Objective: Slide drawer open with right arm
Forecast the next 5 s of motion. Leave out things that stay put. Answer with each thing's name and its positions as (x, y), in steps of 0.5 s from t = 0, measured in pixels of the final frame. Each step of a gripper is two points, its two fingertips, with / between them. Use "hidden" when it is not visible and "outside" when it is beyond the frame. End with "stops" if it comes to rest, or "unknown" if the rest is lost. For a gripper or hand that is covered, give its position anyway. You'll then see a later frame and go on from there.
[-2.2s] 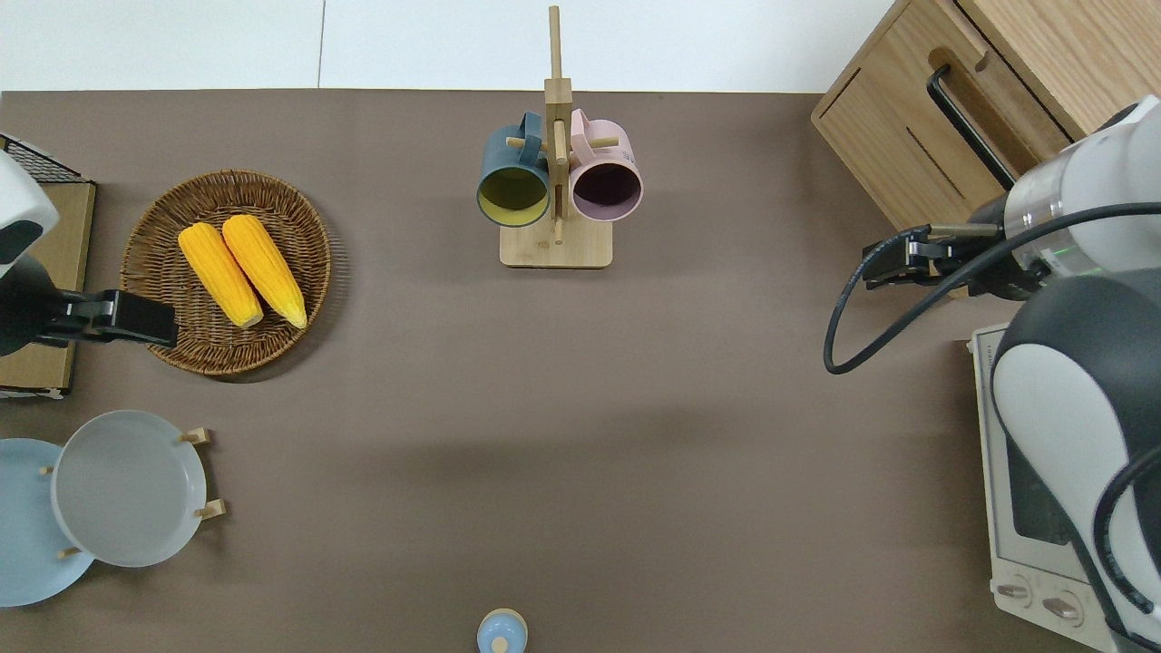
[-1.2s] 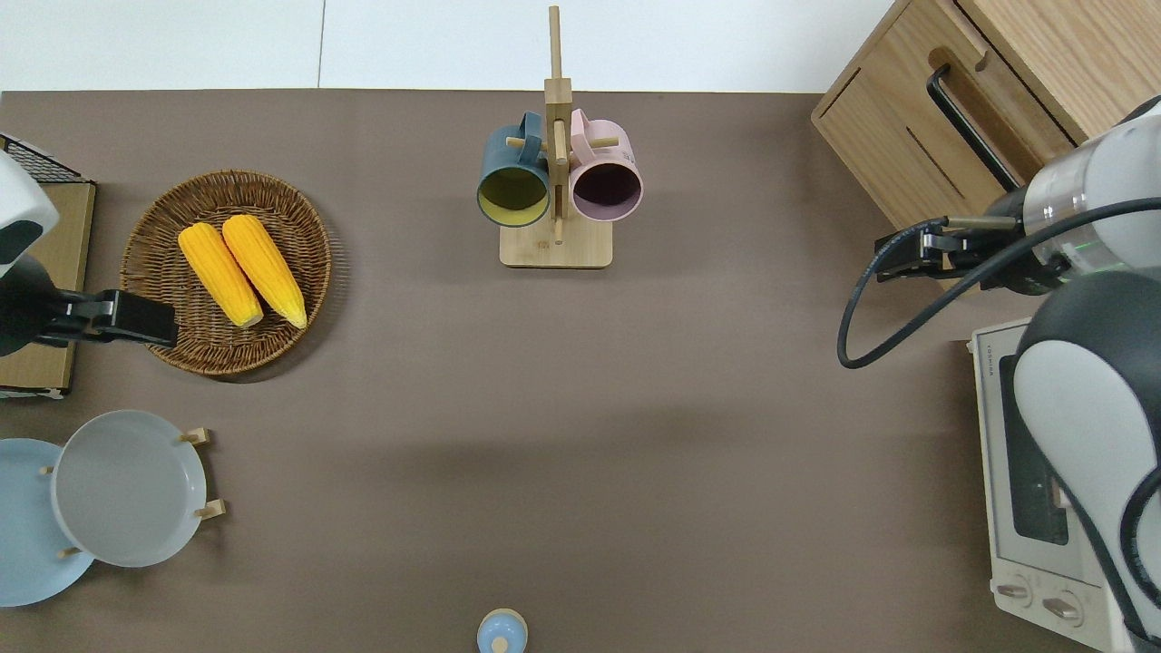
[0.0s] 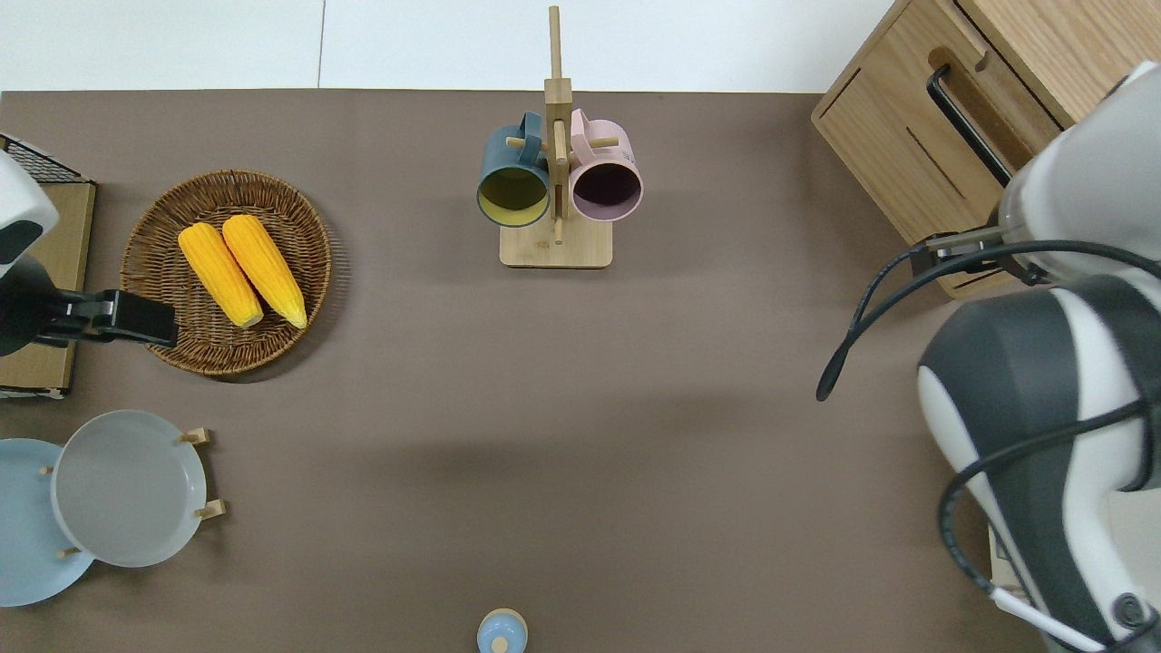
wooden drawer with black handle: (1096, 76) (1096, 76) (1096, 76) (1096, 76) (1096, 76) (1096, 76) (1096, 76) (1096, 76) (1091, 79) (1073, 90) (1034, 114)
robot's right gripper: (1059, 247)/(949, 265) (1048, 205)/(939, 244) (1031, 151)/(943, 207) (1004, 141)/(931, 193) (978, 154)/(922, 193) (1000, 129)/(947, 169) (1021, 108)/(966, 151) (1001, 119)/(987, 132) (999, 121)/(987, 131) (973, 137)/(962, 147) (929, 164)/(920, 173)

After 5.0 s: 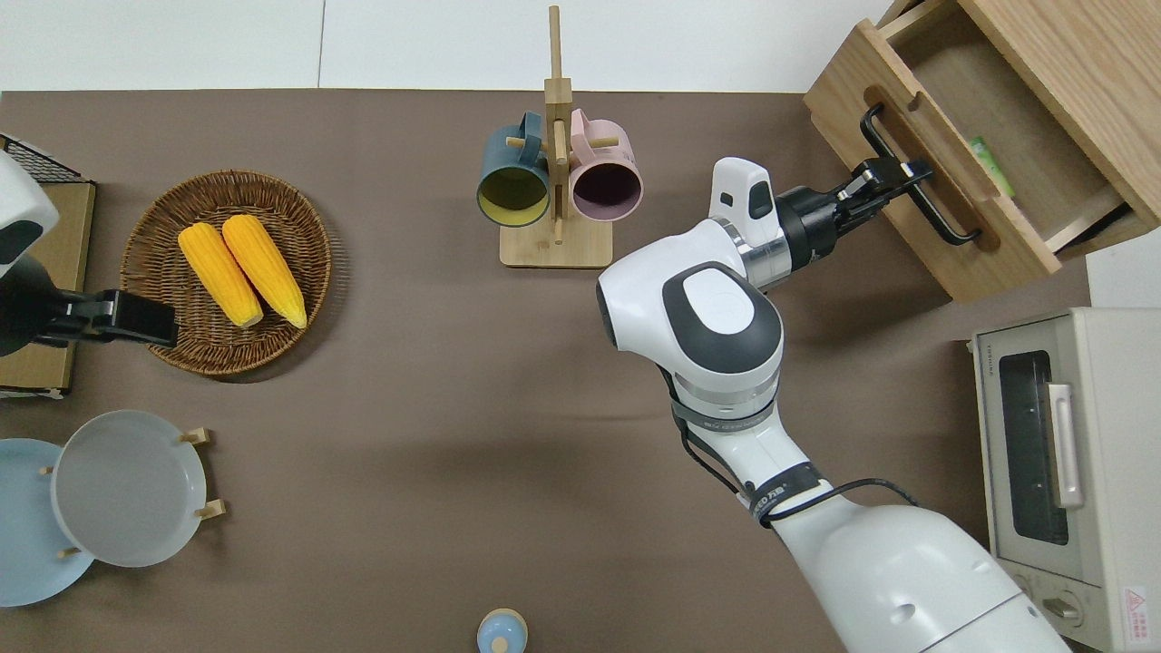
wooden drawer with black handle: (1034, 114) (989, 142) (948, 168) (934, 178) (928, 183) (922, 189) stops
robot's right gripper: (929, 164)/(920, 173) (883, 194)/(875, 203) (836, 224)/(830, 232) (821, 234)/(815, 242) (808, 243)/(802, 250) (804, 241)/(796, 253) (799, 229)/(771, 259) (797, 254)/(761, 268) (777, 268)/(731, 280) (746, 296)/(680, 306) (808, 291)/(713, 293)

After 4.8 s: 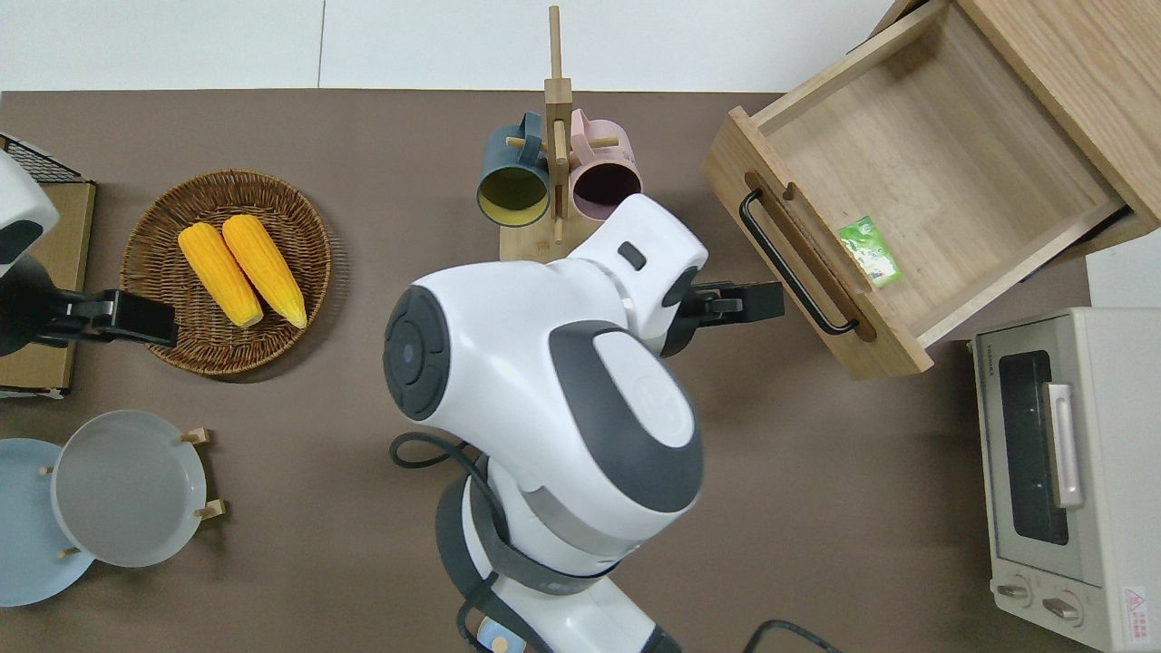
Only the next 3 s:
robot's right gripper: (772, 296)/(688, 301) (870, 289)/(760, 288) (1023, 278)/(900, 271) (1080, 259)/(974, 256) (1040, 250)/(945, 246) stops

